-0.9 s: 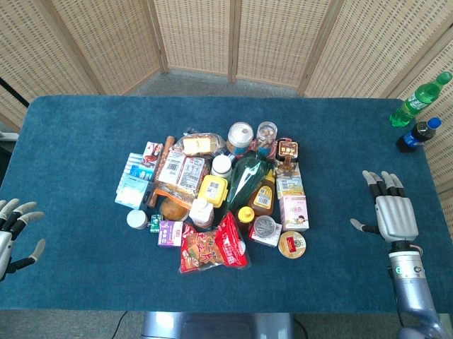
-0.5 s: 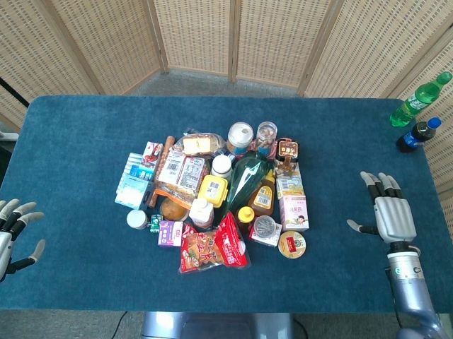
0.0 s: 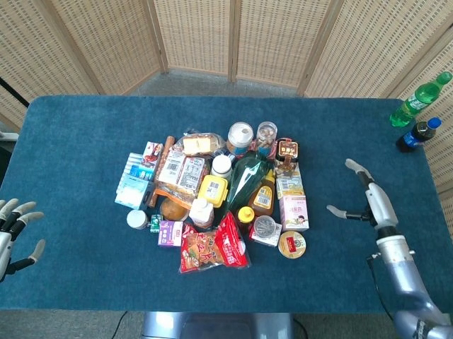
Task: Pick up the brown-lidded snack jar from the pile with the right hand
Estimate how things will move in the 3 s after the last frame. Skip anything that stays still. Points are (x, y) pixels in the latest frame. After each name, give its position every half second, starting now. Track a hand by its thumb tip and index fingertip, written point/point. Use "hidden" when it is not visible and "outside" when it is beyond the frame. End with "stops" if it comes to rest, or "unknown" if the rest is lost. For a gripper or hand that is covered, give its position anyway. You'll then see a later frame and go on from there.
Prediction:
brown-lidded snack jar: (287, 157) (287, 157) (287, 157) (287, 157) (284, 156) (294, 157) (308, 149)
left robot hand: (43, 240)/(43, 214) (42, 240)/(41, 213) (39, 239)/(38, 213) (34, 240)/(33, 214) (26, 242)/(24, 216) (28, 241)/(25, 215) (36, 238)/(35, 212)
right robot hand: (328, 207)/(346, 163) (310, 191)/(324, 151) (297, 180)/(310, 141) (282, 172)/(297, 135) (275, 169)/(291, 132) (285, 166)/(297, 133) (300, 158)/(311, 121)

